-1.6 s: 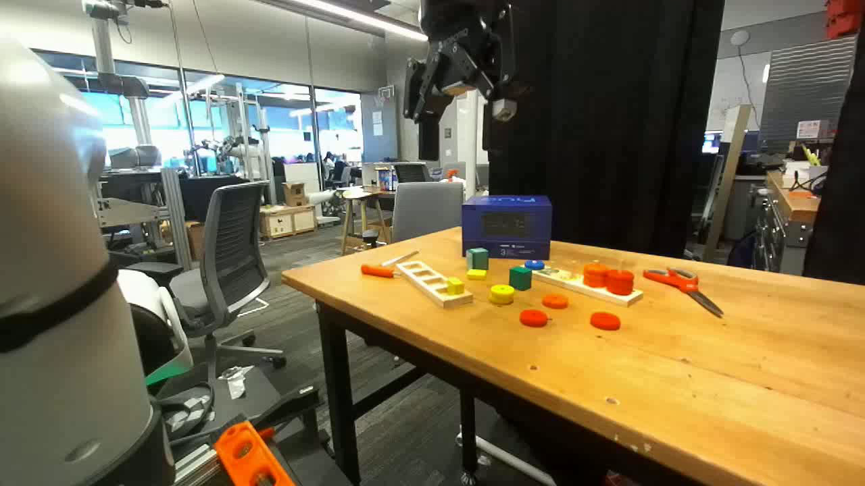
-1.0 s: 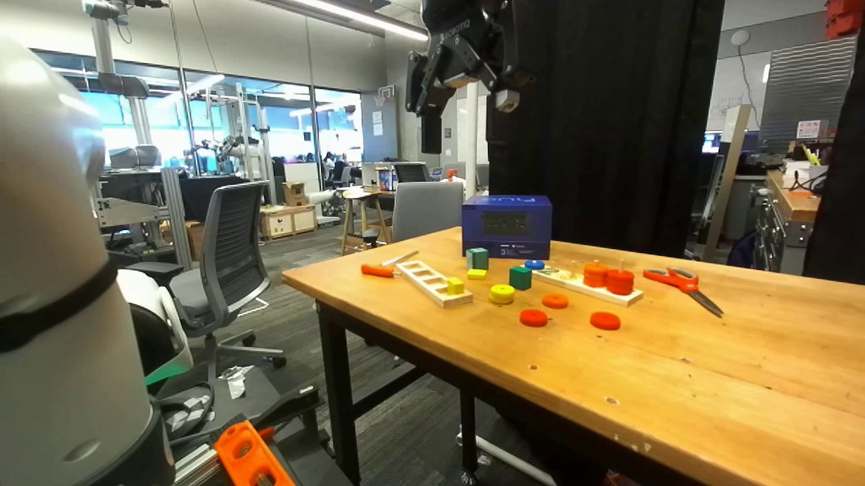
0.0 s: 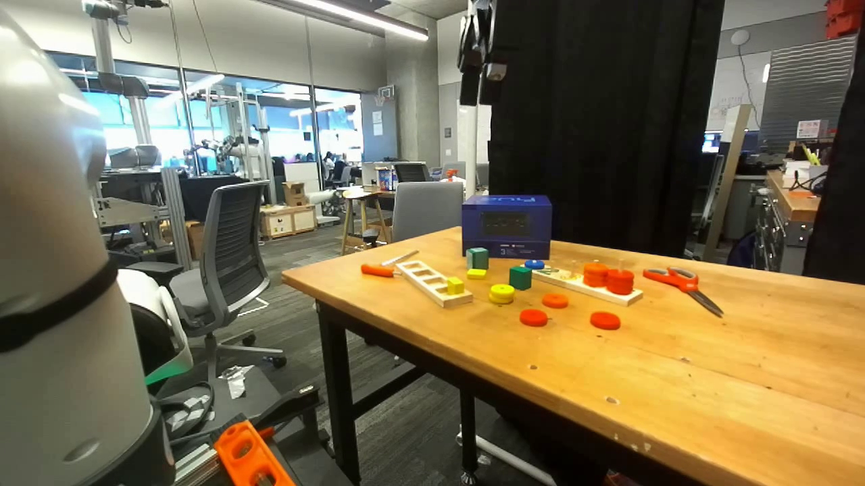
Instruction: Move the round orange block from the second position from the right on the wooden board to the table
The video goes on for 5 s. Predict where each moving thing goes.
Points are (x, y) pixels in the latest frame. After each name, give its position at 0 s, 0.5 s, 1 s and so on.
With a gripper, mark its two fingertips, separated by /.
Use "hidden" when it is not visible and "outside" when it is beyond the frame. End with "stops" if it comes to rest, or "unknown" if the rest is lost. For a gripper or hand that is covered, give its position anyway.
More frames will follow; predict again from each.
gripper: (490, 105)/(469, 106) (503, 99)/(506, 97) (523, 147)/(544, 140) (524, 178)/(561, 174) (525, 211)/(565, 211) (542, 240)/(583, 241) (562, 250)/(603, 250) (571, 258)/(610, 257) (576, 262)/(615, 260) (577, 262)/(617, 258) (582, 271)/(624, 267)

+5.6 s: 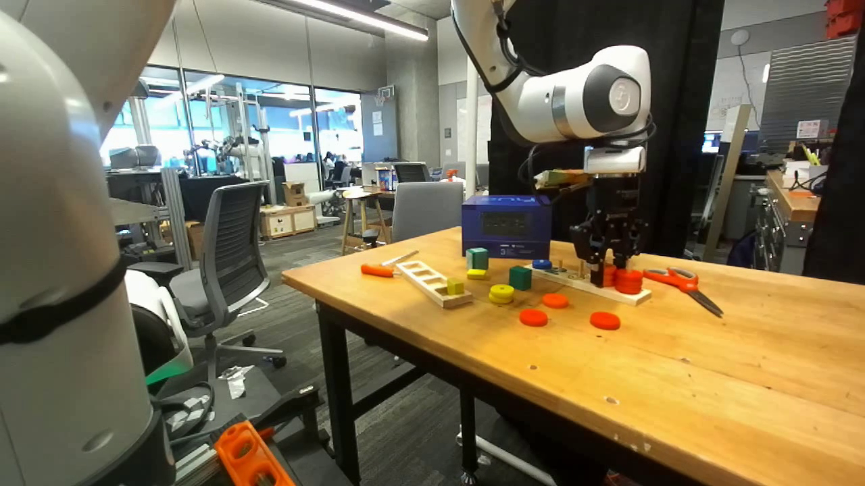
round orange block: (604, 270) (604, 267) (604, 270) (605, 270) (605, 270) (603, 261) (595, 238) (571, 233) (546, 263) (541, 299) (546, 318)
gripper: (597, 283)/(618, 280) (598, 282)/(617, 278) (587, 275)/(627, 268) (589, 274)/(627, 267) (600, 277)/(618, 273) (598, 270)/(617, 267) (593, 244)/(612, 240) (564, 234)/(584, 232) (533, 272)/(556, 270) (527, 311)/(551, 308) (533, 331)/(559, 328)

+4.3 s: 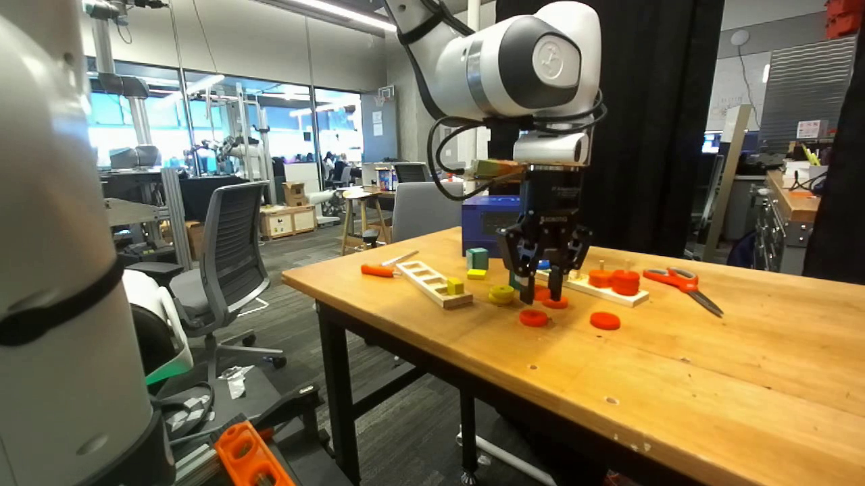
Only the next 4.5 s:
round orange block: (539, 293) (544, 312) (549, 331) stops
gripper: (527, 300)/(551, 297) (530, 326)/(555, 323) (537, 338)/(563, 335) (524, 336)/(572, 330) (521, 291)/(571, 280) (467, 185)/(503, 180) (420, 126)/(437, 133) (393, 102)/(389, 118) (379, 91)/(351, 111) (394, 78)/(347, 94)

